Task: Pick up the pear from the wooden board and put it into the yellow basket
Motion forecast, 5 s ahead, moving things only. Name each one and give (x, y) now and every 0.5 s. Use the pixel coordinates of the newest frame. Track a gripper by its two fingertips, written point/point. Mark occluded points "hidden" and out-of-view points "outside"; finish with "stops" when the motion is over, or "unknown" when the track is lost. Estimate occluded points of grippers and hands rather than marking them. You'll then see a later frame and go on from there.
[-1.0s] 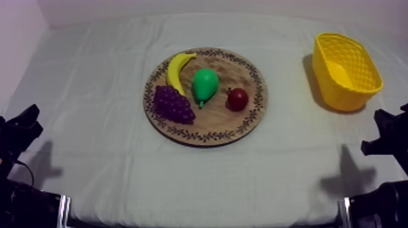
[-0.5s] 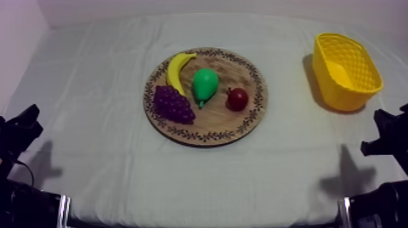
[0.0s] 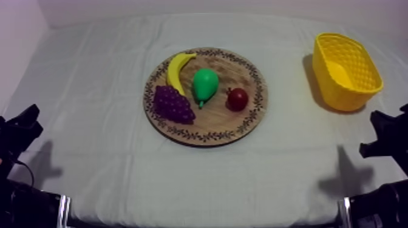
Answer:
green pear: (206, 85) (206, 85) (206, 85) (206, 85) (206, 85) (206, 85) (206, 85) (206, 85) (208, 84) (240, 53) (279, 42)
robot's right gripper: (368, 113)/(368, 113) (392, 64)/(392, 64) outside (273, 5)/(273, 5) (229, 32)/(230, 32) (203, 41)/(242, 48) (197, 62)/(234, 67) (190, 81)/(226, 83) (195, 87)/(218, 87) (210, 60)/(235, 61) (301, 14)/(324, 23)

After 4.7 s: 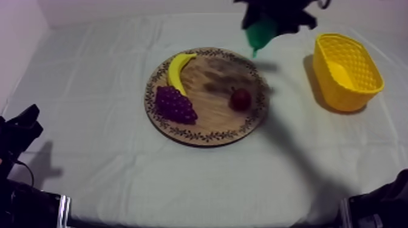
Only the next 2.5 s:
green pear: (261, 34) (292, 48) (323, 62) (345, 72) (335, 65) (335, 65)
robot's right gripper: (238, 36)/(263, 39) (336, 18)/(357, 30) (348, 46)/(373, 60) (366, 36)/(398, 56) (407, 45)/outside (392, 90)/(393, 90)

